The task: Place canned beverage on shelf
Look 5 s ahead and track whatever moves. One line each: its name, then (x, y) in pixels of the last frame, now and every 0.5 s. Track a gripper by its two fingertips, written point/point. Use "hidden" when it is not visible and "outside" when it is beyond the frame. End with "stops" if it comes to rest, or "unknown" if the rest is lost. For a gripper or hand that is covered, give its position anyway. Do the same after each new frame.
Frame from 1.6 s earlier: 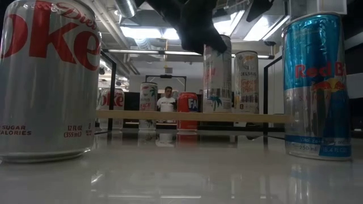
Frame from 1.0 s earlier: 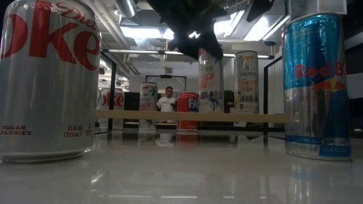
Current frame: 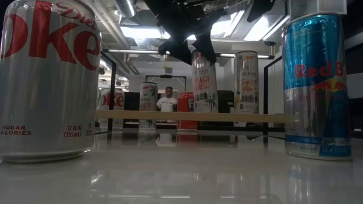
robot's left gripper: (199, 67)/(213, 62) (199, 67)/(214, 62) (198, 67)/(216, 62) (202, 64)/(220, 57) (205, 56)/(222, 46) (197, 31)/(208, 22) (173, 20)/(181, 12) (170, 27)/(177, 20) stops
robot's right gripper: (255, 3)/(248, 22) (255, 3)/(248, 22) (255, 3)/(248, 22) (255, 3)/(248, 22) outside/(239, 18) (241, 5)/(231, 18) (236, 36)/(226, 42) (236, 50)/(231, 59) (246, 64)/(240, 71) (245, 66)/(241, 71) (252, 66)/(246, 71)

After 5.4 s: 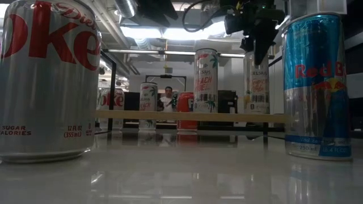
robot's right gripper: (257, 66)/(251, 72) (258, 67)/(251, 73) (246, 66)/(241, 71) (227, 61)/(224, 67) (224, 55)/(222, 64) (214, 50)/(213, 60) (206, 45)/(205, 55) (198, 40)/(198, 50) (197, 47)/(197, 58) (201, 55)/(201, 65) (201, 55)/(201, 65)

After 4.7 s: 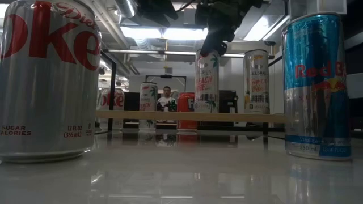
Celsius Peach Vibe can: (207, 80) (209, 80) (212, 80) (222, 80) (229, 80) (230, 81) stops
robot's right gripper: (201, 55)/(201, 65) (202, 56)/(202, 65) (207, 58)/(205, 66) (221, 57)/(216, 65) (231, 60)/(222, 66) (231, 60)/(222, 65) (231, 59)/(223, 65) stops

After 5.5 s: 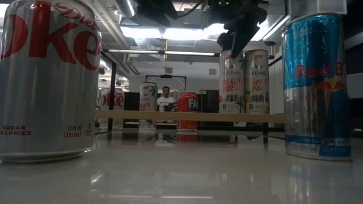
robot's left gripper: (170, 27)/(177, 20) (171, 27)/(178, 20) (169, 34)/(175, 26) (140, 57)/(145, 54) (119, 64)/(122, 65) (119, 64)/(123, 65) (120, 65)/(125, 64) (112, 75)/(120, 73) (105, 85)/(112, 84) (113, 86)/(121, 83) (113, 86)/(123, 83)
robot's right gripper: (232, 58)/(222, 66) (227, 40)/(218, 49) (236, 19)/(227, 31) (238, 24)/(231, 37) (223, 37)/(219, 46) (221, 36)/(217, 45) (221, 36)/(217, 45) (221, 36)/(217, 45) (221, 36)/(217, 45) (221, 36)/(217, 45) (222, 41)/(218, 50)

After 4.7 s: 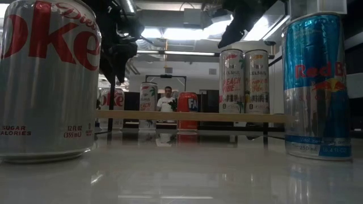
silver Diet Coke can: (112, 109) (112, 109) (113, 109) (114, 109) (115, 109) (114, 109) (114, 109) (114, 109) (119, 100) (131, 76) (139, 59)
robot's left gripper: (114, 86)/(122, 83) (111, 91)/(120, 89) (114, 97)/(123, 94) (114, 98)/(125, 95) (108, 99)/(122, 96) (107, 98)/(122, 96) (107, 100)/(123, 98) (107, 105)/(123, 103) (111, 101)/(127, 99) (122, 75)/(137, 71) (133, 52)/(150, 43)

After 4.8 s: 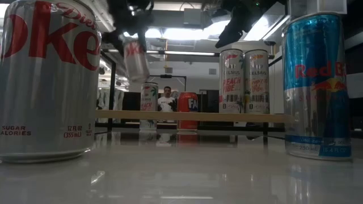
silver Diet Coke can: (136, 61) (144, 57) (151, 57) (154, 78) (155, 82) stops
robot's left gripper: (129, 58)/(145, 51) (135, 46)/(154, 37) (140, 59)/(161, 52) (144, 77)/(166, 73) (142, 79)/(167, 74) (142, 79)/(167, 74) stops

